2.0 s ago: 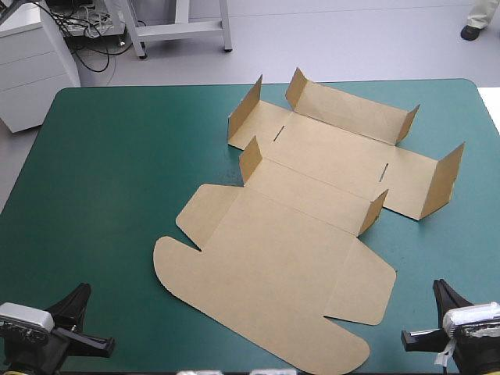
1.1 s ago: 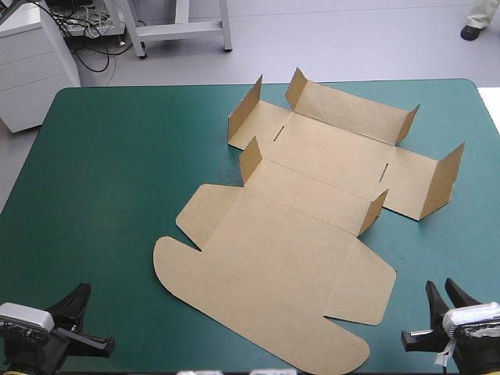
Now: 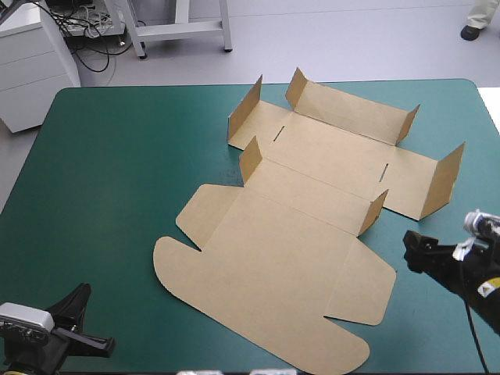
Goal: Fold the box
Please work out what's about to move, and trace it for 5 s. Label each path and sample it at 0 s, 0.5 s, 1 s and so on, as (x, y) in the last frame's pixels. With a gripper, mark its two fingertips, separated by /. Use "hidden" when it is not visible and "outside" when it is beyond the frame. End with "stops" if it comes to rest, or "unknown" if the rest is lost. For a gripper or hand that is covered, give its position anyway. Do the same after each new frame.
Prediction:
brown cardboard box: (303, 220) (303, 220) (303, 220) (301, 222) (298, 223) (295, 232) (281, 240) (275, 247) (274, 251) stops
left gripper: (83, 284)/(89, 286) (83, 284)/(89, 286) (83, 284)/(89, 286) (83, 284)/(89, 286) (83, 284)/(89, 285) (83, 284)/(89, 285) (83, 284)/(89, 285) (83, 284)/(89, 285) (83, 284)/(89, 285) (83, 284)/(89, 285) (70, 280)/(87, 283)
right gripper: (409, 237)/(445, 245) (389, 202)/(425, 217) (368, 190)/(404, 213) (368, 196)/(392, 211) (370, 203)/(380, 209) (352, 187)/(356, 188) (299, 172)/(303, 175) (278, 160)/(281, 169) (277, 149)/(279, 167) (286, 134)/(283, 158) (323, 131)/(310, 152)

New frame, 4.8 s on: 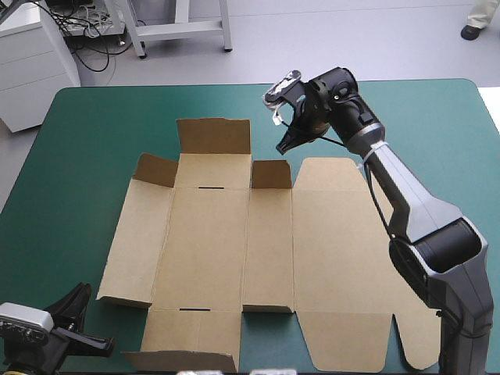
brown cardboard box: (273, 254) (273, 254) (273, 254) (273, 254) (273, 254) (273, 254) (273, 254) (273, 254) (274, 254) (275, 253) (265, 242)
left gripper: (83, 284)/(89, 285) (56, 277)/(84, 280) (35, 260)/(81, 263) (28, 233)/(76, 234) (27, 224)/(70, 225) (38, 234)/(73, 237) (57, 241)/(90, 241) (92, 252)/(118, 245) (114, 258)/(135, 252) (134, 263)/(151, 259) (131, 229)/(143, 227)
right gripper: (298, 123)/(291, 146) (349, 139)/(331, 159) (392, 168)/(368, 186) (415, 217)/(391, 236) (421, 245)/(399, 263) (421, 249)/(398, 266) stops

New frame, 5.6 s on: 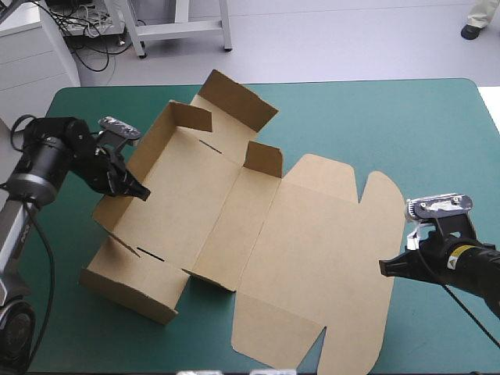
brown cardboard box: (252, 230) (259, 238) (266, 247) (271, 253) (277, 259) (278, 261) (277, 262) (277, 262) (276, 262) stops
left gripper: (128, 187)/(133, 189) (168, 176)/(172, 178) (207, 164)/(211, 166) (227, 162)/(229, 165) (235, 172)/(236, 176) (235, 180)/(236, 184) stops
right gripper: (420, 250)/(397, 267) (421, 250)/(397, 267) (422, 249)/(398, 267) (423, 249)/(398, 266) (423, 248)/(399, 265) (403, 247)/(401, 272) (399, 188)/(404, 217) (383, 110)/(386, 137) (376, 156)/(412, 162) (371, 180)/(400, 189) (366, 204)/(388, 215)

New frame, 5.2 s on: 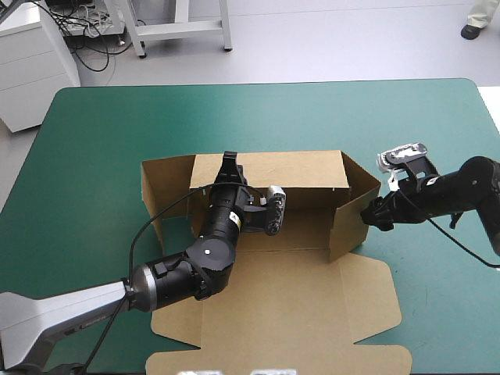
brown cardboard box: (272, 263) (271, 263) (270, 263) (270, 263) (269, 264) (269, 264) (273, 262) (282, 256) (287, 249) stops
left gripper: (232, 181)/(233, 186) (232, 181)/(233, 186) (231, 181)/(232, 185) (230, 180)/(231, 185) (229, 180)/(230, 185) (228, 177)/(229, 186) (225, 153)/(227, 194) (231, 166)/(229, 209) (241, 198)/(235, 240) (227, 195)/(226, 236) (191, 148)/(181, 164)
right gripper: (364, 215)/(382, 227) (347, 223)/(370, 237) (336, 215)/(357, 232) (334, 208)/(351, 224) (332, 202)/(345, 215) (332, 196)/(341, 207) (334, 193)/(343, 201) (334, 177)/(342, 184) (330, 163)/(337, 168) stops

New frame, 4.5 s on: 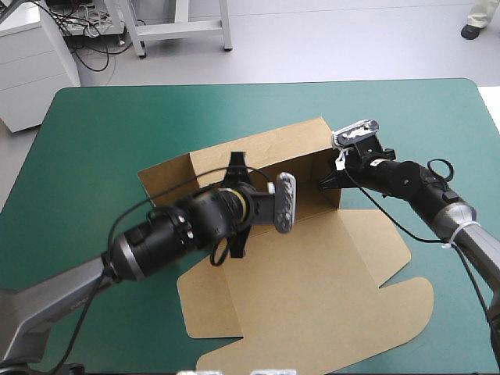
brown cardboard box: (287, 248) (287, 248) (287, 248) (287, 246) (287, 244) (288, 250) (289, 258) (289, 264) stops
left gripper: (226, 195)/(225, 235) (185, 146)/(176, 161) (102, 137)/(100, 144) (99, 147)/(97, 158) (96, 157)/(95, 173) stops
right gripper: (330, 162)/(337, 167) (330, 162)/(337, 167) (330, 162)/(337, 167) (340, 158)/(347, 161) (350, 154)/(356, 155) (347, 160)/(353, 160) (342, 168)/(347, 168) (333, 171)/(347, 171) (322, 170)/(362, 170) (327, 187)/(368, 188) (330, 195)/(362, 195)

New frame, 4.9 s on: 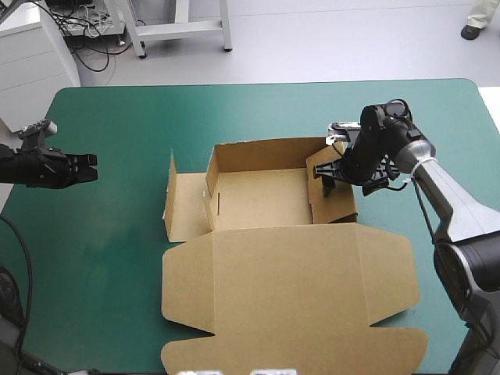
brown cardboard box: (288, 266) (291, 266) (286, 255) (279, 242) (278, 235) (273, 223) (290, 223) (294, 223) (295, 223) (293, 223) (290, 222)
left gripper: (97, 159)/(97, 176) (97, 159)/(97, 176) (96, 161)/(96, 177) (95, 163)/(96, 179) (106, 170)/(109, 180) (140, 168)/(140, 175) (179, 159)/(179, 164) (200, 151)/(200, 157) (194, 142)/(194, 149) (204, 145)/(204, 152) (216, 147)/(215, 154)
right gripper: (326, 195)/(366, 195) (341, 195)/(351, 195) (349, 183)/(355, 183) (356, 168)/(362, 168) (360, 160)/(366, 160) (355, 153)/(362, 153) (360, 149)/(366, 149) (357, 148)/(363, 148) (359, 148)/(365, 148) (355, 146)/(362, 146) (351, 144)/(358, 144)

